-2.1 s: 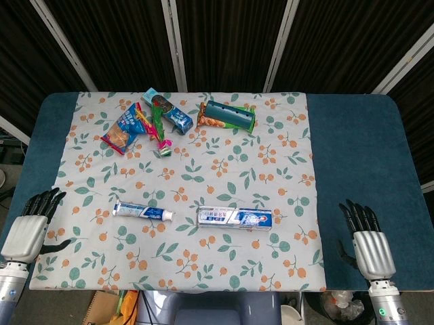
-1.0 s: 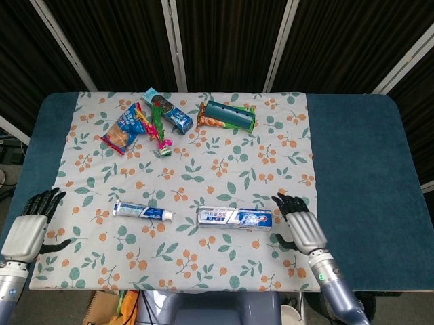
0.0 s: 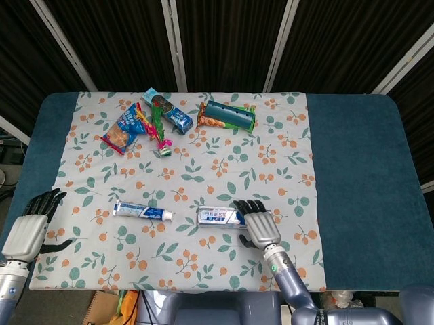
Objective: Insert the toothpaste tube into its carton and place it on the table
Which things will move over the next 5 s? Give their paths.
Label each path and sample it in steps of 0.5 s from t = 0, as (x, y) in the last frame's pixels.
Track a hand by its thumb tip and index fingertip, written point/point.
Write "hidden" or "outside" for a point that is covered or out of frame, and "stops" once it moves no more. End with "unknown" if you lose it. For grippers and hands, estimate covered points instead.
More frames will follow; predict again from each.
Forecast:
blue and white toothpaste tube: (142, 211) (142, 211) (142, 211) (142, 211) (142, 211) (142, 211) (143, 211) (148, 203) (157, 177) (184, 181) (208, 189)
blue and white toothpaste carton: (235, 218) (235, 223) (250, 223) (268, 221) (274, 217) (276, 216) (278, 215) (278, 215) (273, 219) (270, 221) (269, 222)
left robot hand: (72, 240)/(66, 193) (72, 240)/(67, 193) (79, 237)/(78, 193) (101, 227)/(108, 193) (125, 221)/(134, 198) (130, 221)/(137, 200) (131, 219)/(138, 201) (134, 207)/(141, 194) (140, 178)/(150, 164) (167, 178)/(183, 162) (193, 185)/(211, 168)
right robot hand: (241, 235)/(234, 201) (237, 234)/(235, 213) (251, 233)/(250, 212) (269, 232)/(270, 209) (275, 228)/(276, 205) (278, 226)/(279, 204) (278, 225)/(280, 203) (279, 225)/(281, 202) (274, 230)/(276, 207) (272, 234)/(273, 210) (271, 235)/(273, 211)

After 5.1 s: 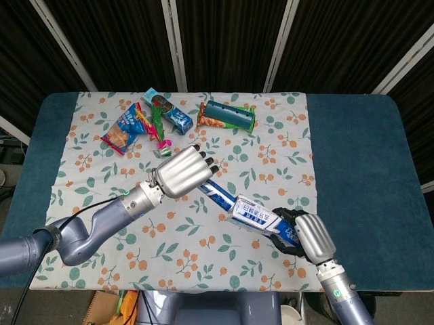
blue and white toothpaste tube: (212, 190) (239, 188) (260, 173) (291, 153) (337, 136) (387, 124) hidden hidden hidden hidden hidden
blue and white toothpaste carton: (269, 222) (274, 215) (273, 206) (289, 193) (322, 178) (365, 168) (386, 167) (386, 167) (324, 186) (275, 235) (260, 239)
left robot hand: (198, 186)/(216, 170) (227, 190)/(247, 176) (251, 179)/(273, 165) (223, 169)/(242, 151) (159, 173)/(171, 152) (90, 207)/(91, 184) (86, 231)/(86, 206) stops
right robot hand: (271, 235)/(273, 211) (272, 225)/(278, 200) (269, 213)/(283, 189) (283, 199)/(304, 179) (313, 183)/(340, 168) (349, 174)/(381, 164) (373, 176)/(404, 172) (374, 175)/(406, 171) (319, 195)/(342, 178) (273, 243)/(271, 221) (263, 247)/(256, 214)

